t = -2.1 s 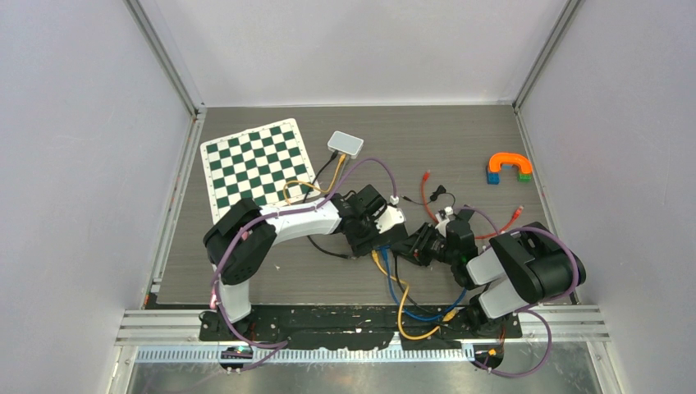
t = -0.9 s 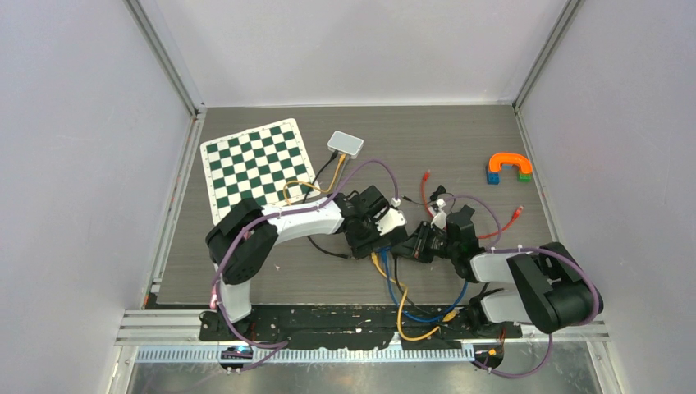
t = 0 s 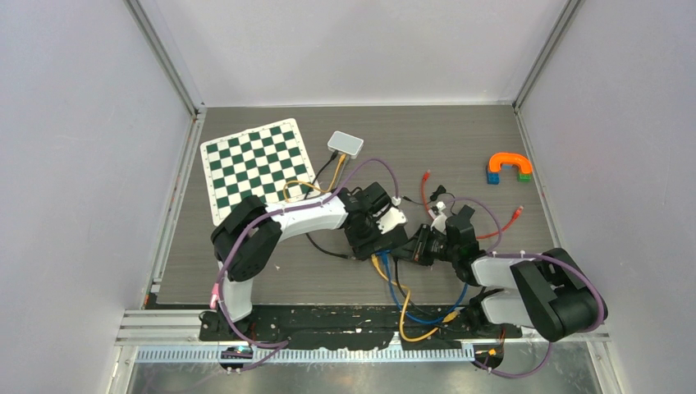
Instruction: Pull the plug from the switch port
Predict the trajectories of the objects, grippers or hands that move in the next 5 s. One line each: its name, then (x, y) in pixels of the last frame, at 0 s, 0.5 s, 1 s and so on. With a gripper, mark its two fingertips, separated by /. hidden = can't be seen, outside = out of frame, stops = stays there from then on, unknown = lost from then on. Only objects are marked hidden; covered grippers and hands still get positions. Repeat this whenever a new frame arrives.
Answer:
black ethernet cable: (420, 308) (421, 309) (423, 310) (418, 304) (408, 293) (402, 284) (399, 276) (392, 267) (378, 254) (372, 249) (370, 249)
robot's left gripper: (356, 237)/(365, 256) (355, 238)/(364, 257) (357, 230)/(367, 248) (359, 229)/(371, 256) (340, 211)/(362, 235) (355, 209)/(378, 226) (383, 240)/(399, 257) (397, 241)/(398, 242) (383, 215)/(384, 215) (378, 205)/(380, 206) (375, 208)/(376, 208)
robot's right gripper: (392, 254)/(394, 255) (392, 257)/(393, 258) (394, 270)/(395, 271) (396, 248)/(397, 249) (398, 232)/(399, 232) (396, 201)/(397, 201) (398, 198)/(398, 199) (392, 199)/(403, 202) (403, 226)/(413, 224) (380, 253)/(390, 247) (362, 250)/(367, 245)

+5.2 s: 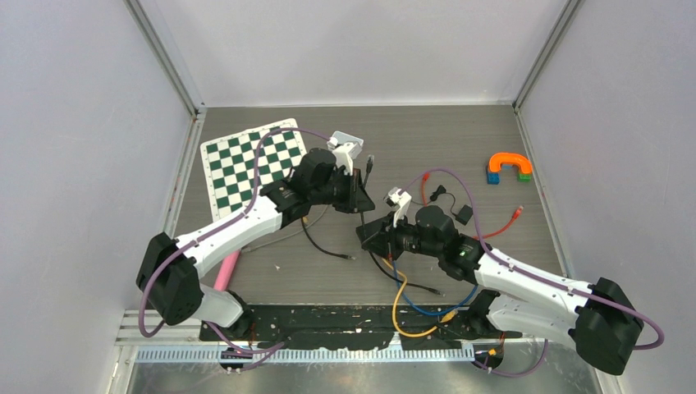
black ethernet cable: (369, 249) (360, 241) (337, 209) (398, 185) (424, 203) (429, 218) (427, 232) (428, 232) (430, 234) stops
robot's left gripper: (371, 204)/(374, 205) (314, 188)/(343, 192) (267, 201)/(298, 197) (284, 208)/(314, 205) (299, 208)/(327, 206) (302, 208)/(330, 207) (303, 208)/(331, 208) (306, 211)/(333, 210) stops
robot's right gripper: (364, 244)/(365, 244) (351, 237)/(351, 237) (326, 208)/(326, 207) (401, 176)/(401, 175) (419, 194)/(420, 193) (422, 210)/(425, 209) (427, 206)/(433, 204) (406, 215)/(415, 214) (407, 216)/(414, 215) (420, 218)/(420, 218) (428, 221)/(429, 221)

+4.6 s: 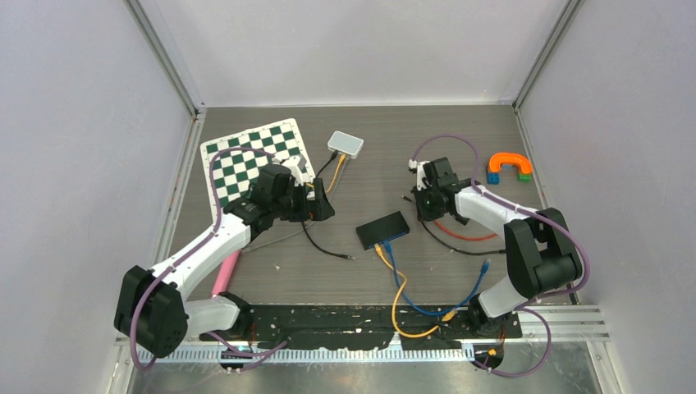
robot's left gripper: (306, 212)/(333, 211) (307, 213)/(334, 212) (306, 214)/(333, 213) (305, 214)/(332, 214) (297, 218)/(324, 220) (290, 217)/(318, 221) (288, 215)/(317, 220) (289, 216)/(317, 222) (297, 216)/(325, 224) (324, 212)/(349, 229) (351, 219)/(369, 243)
robot's right gripper: (420, 218)/(421, 218) (429, 221)/(430, 220) (432, 220)/(438, 216) (424, 211)/(433, 207) (407, 206)/(424, 203) (400, 192)/(425, 193) (404, 199)/(426, 207) (401, 196)/(422, 204) (394, 205)/(411, 210) (392, 220)/(405, 223) (398, 234)/(409, 237)

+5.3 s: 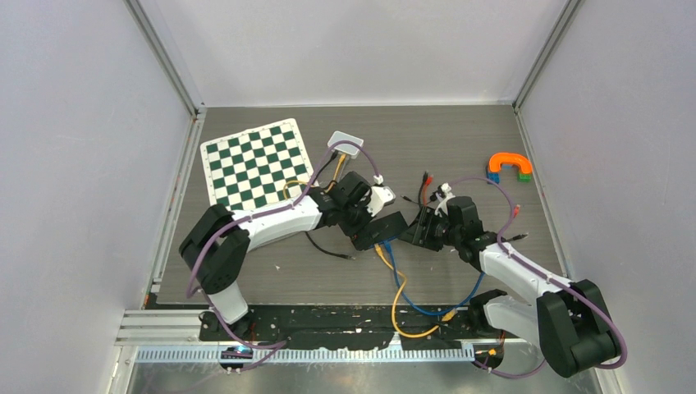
robot's right gripper: (399, 237)/(410, 240) (396, 239)/(406, 243) (393, 239)/(401, 244) (386, 241)/(393, 244) (384, 240)/(388, 243) (385, 242)/(386, 243) stops

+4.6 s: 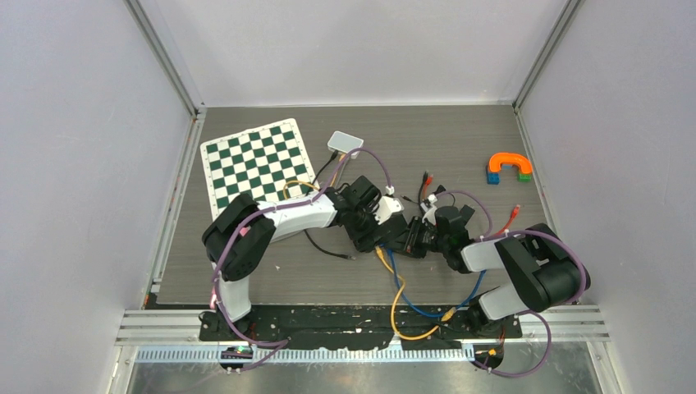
blue ethernet cable: (431, 316) (431, 316) (431, 317) (430, 317) (429, 318) (425, 319) (422, 320) (404, 305) (385, 290) (369, 278) (349, 264)
robot's left gripper: (361, 230)/(370, 248) (358, 231)/(367, 249) (358, 233)/(367, 251) (357, 234)/(366, 252) (357, 235)/(366, 253) (358, 230)/(368, 247) (353, 226)/(370, 247) (334, 207)/(361, 220) (308, 210)/(336, 219) (329, 226)/(349, 240) (344, 227)/(345, 228)
robot's right gripper: (386, 246)/(387, 247) (382, 247)/(384, 248) (382, 250)/(384, 251) (382, 251)/(383, 252) (382, 253)/(384, 253) (374, 266)/(375, 267) (379, 250)/(380, 250) (380, 240)/(381, 240) (352, 218)/(353, 217) (333, 198)/(335, 198) (335, 202)/(346, 200)

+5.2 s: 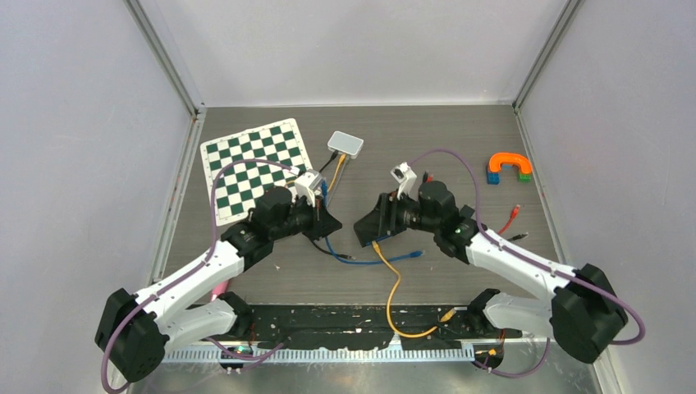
blue ethernet cable: (344, 260) (339, 259) (333, 258) (329, 246) (330, 206) (379, 216) (441, 222) (449, 223) stops
yellow ethernet cable: (388, 307) (388, 307) (388, 307) (373, 305) (323, 300) (323, 300) (323, 300) (323, 300) (323, 300) (325, 301) (333, 303)
robot's left gripper: (339, 222)/(340, 223) (339, 214)/(341, 215) (328, 215)/(335, 216) (268, 204)/(300, 201) (257, 215)/(290, 210) (263, 217)/(296, 214) (274, 219)/(306, 218) (283, 220)/(313, 221) (319, 250)/(338, 261) (334, 283)/(348, 295) (390, 273)/(399, 283)
robot's right gripper: (355, 225)/(368, 220) (342, 259)/(354, 248) (328, 252)/(328, 251) (313, 242)/(314, 242) (324, 201)/(324, 201) (418, 152)/(419, 152) (437, 201)/(439, 201) (422, 193)/(440, 191) (381, 239)/(393, 241) (364, 237)/(376, 240) (380, 214)/(393, 218)

